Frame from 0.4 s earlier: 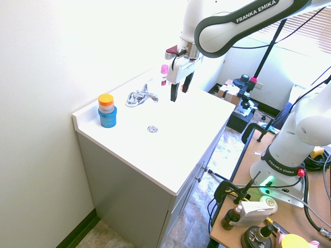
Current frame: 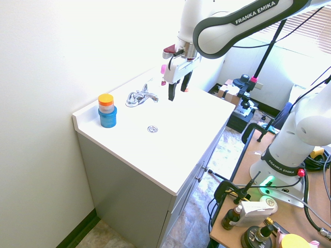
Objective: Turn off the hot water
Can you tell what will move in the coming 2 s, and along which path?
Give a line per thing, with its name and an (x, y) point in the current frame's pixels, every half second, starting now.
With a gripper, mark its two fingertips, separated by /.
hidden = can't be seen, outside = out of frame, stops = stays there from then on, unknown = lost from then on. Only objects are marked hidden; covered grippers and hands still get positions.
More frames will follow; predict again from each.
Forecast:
Franka robot gripper: (171, 100)/(183, 91) (148, 87)/(164, 76) (141, 93)/(155, 81) (139, 97)/(154, 85) (138, 99)/(153, 88)

